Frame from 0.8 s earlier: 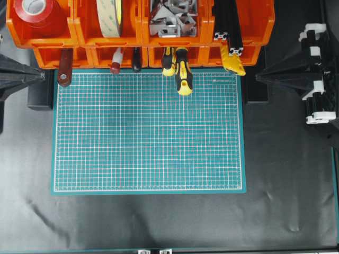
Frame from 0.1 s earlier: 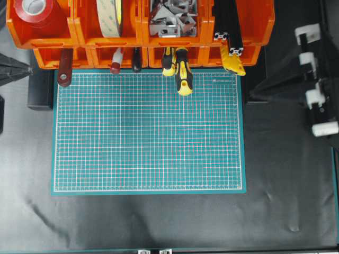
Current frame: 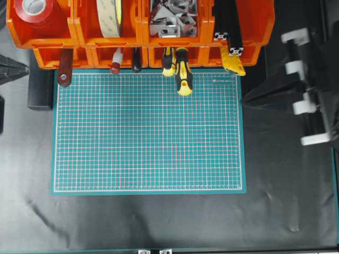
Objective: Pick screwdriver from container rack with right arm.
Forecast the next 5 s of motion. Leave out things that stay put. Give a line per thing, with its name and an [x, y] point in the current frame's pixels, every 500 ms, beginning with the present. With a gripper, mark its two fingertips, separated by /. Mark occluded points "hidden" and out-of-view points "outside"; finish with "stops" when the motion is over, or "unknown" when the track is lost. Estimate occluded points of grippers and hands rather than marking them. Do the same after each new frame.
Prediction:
large yellow-black screwdriver: [182, 51] [182, 51] [182, 51] [182, 51] [182, 51] [182, 51] [182, 52] [184, 53] [193, 58] [205, 83] [211, 102]
robot's left gripper: [21, 61]/[21, 66] [23, 63]/[22, 68] [24, 63]/[24, 69] [24, 64]/[24, 69] [25, 65]/[25, 70] [23, 65]/[22, 70] [22, 64]/[22, 69] [16, 63]/[15, 68] [15, 67]/[14, 72] stops
robot's right gripper: [245, 102]/[244, 95] [208, 104]/[207, 97] [210, 111]/[211, 106] [199, 129]/[199, 119] [186, 128]/[181, 104] [179, 105]/[174, 78] [177, 99]/[174, 84] [179, 99]/[177, 84] [187, 100]/[186, 86] [203, 128]/[202, 114] [216, 158]/[216, 147]

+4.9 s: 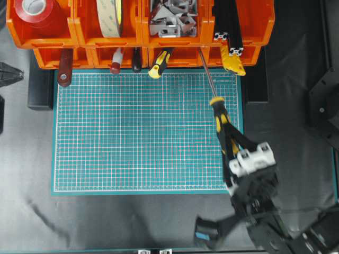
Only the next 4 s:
large yellow-black screwdriver: [216, 99] [194, 113] [172, 127] [154, 137] [158, 130] [161, 123] [164, 117] stops
robot's left gripper: [15, 67]/[15, 72] [15, 67]/[15, 72] [12, 66]/[11, 71] [12, 66]/[12, 71] [15, 68]/[14, 73] [17, 69]/[16, 74] [18, 71]/[17, 76] [21, 75]/[20, 80] [17, 75]/[17, 80]
robot's right gripper: [214, 149]/[214, 137] [219, 194]/[218, 185] [194, 204]/[187, 197] [169, 172]/[160, 162] [166, 172]/[156, 161] [170, 180]/[155, 161] [169, 175]/[156, 152] [180, 181]/[175, 146] [216, 164]/[218, 122]

